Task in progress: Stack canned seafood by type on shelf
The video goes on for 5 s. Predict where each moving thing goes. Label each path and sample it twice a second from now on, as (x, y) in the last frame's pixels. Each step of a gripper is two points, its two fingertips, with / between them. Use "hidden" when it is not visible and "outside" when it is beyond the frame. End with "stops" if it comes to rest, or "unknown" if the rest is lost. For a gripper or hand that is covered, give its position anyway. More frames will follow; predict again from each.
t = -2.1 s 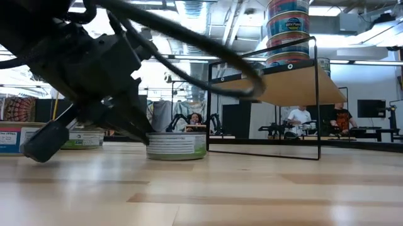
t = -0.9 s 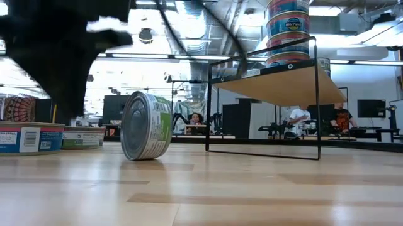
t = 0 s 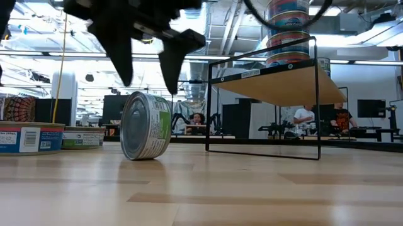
green-label tuna can: (146, 126) (139, 126) hidden hidden hidden hidden hidden hidden hidden hidden (316, 9)
robot's left gripper: (165, 91)/(124, 84) (147, 120)/(104, 115) (133, 106)/(116, 103) outside outside outside outside outside outside outside (298, 19)/(293, 18)
robot's right gripper: outside outside outside outside outside outside outside outside outside outside outside/(309, 3)

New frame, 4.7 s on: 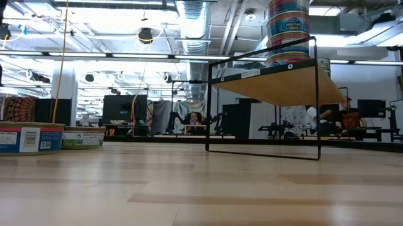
green-label tuna can: hidden (316, 9) (312, 23) (309, 32) (318, 38) (320, 34) (319, 38) (319, 46) stops
robot's left gripper: outside (303, 10)/(298, 8) (242, 42)/(238, 44) (198, 14)/(194, 13) (198, 18)/(194, 17) (198, 17)/(194, 16) (196, 13)/(192, 11) (196, 13)/(192, 8) (196, 14)/(192, 9) (196, 17)/(191, 12) (196, 17)/(191, 12)
robot's right gripper: outside (309, 6)/(315, 13) (305, 20)/(311, 28) (301, 34)/(307, 42) (315, 31)/(320, 41) (318, 26)/(323, 36) (318, 30)/(321, 41) (319, 42)/(323, 53) (318, 45)/(323, 57) (314, 45)/(321, 61) (314, 43)/(321, 60)

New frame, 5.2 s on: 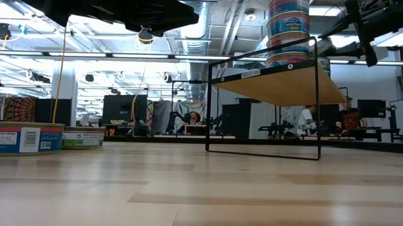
green-label tuna can: (319, 49) (318, 51) (316, 51) (314, 52) (313, 52) stops
robot's left gripper: (196, 17)/(191, 12) (196, 16)/(191, 11) (196, 16)/(191, 11) (195, 16)/(191, 11) (194, 10)/(188, 3) outside outside outside outside (128, 34)/(122, 27) (103, 64)/(99, 62)
robot's right gripper: (317, 42)/(324, 58) (316, 46)/(326, 62) (310, 47)/(320, 63) (315, 42)/(326, 57) (317, 43)/(329, 59) (326, 29)/(338, 45) (315, 34)/(325, 50) (310, 41)/(321, 55) outside/(316, 18) outside outside

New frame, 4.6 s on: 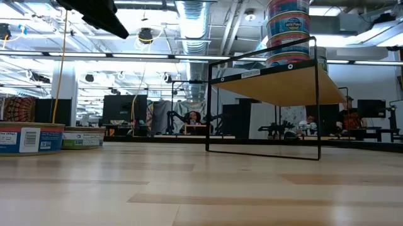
green-label tuna can: (76, 140) (76, 140) (76, 140) (81, 140) (93, 141) (95, 141) (132, 144) (157, 146) (159, 147) (174, 146) (174, 134)
robot's left gripper: (127, 34)/(121, 28) (97, 75)/(94, 74) (82, 111)/(81, 113) (92, 128)/(89, 130) (141, 102)/(136, 99) (110, 113)/(107, 114) (139, 138)/(132, 142) (173, 120)/(163, 124) (148, 111)/(131, 119) (152, 143)/(144, 152) (144, 139)/(144, 139)

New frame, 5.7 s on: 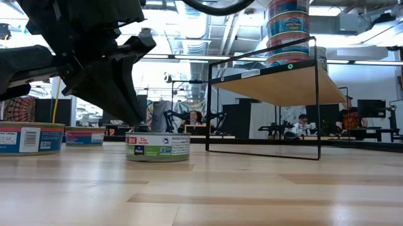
green-label tuna can: (157, 147) (158, 147) (159, 147) (151, 140) (138, 129) (135, 125) (140, 126) (143, 127) (142, 126) (154, 110) (180, 41)
robot's left gripper: (137, 121)/(135, 122) (133, 123)/(124, 128) (140, 132)/(124, 145) (126, 142)/(126, 142) (101, 154)/(101, 154) (86, 136)/(86, 136) (128, 58)/(105, 61) (162, 79)/(116, 89) (163, 95)/(122, 103) (158, 110)/(131, 115) (181, 3)/outside

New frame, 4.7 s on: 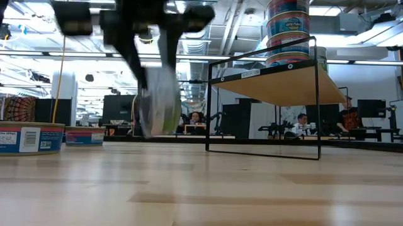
green-label tuna can: (160, 102) (194, 0) hidden hidden hidden hidden hidden hidden hidden (303, 5) (316, 25)
robot's left gripper: (166, 85)/(146, 89) outside outside outside outside outside outside outside outside (197, 20)/(174, 23) (176, 40)/(147, 37)
robot's right gripper: outside outside outside outside outside outside outside outside outside outside (313, 18)/(321, 26)

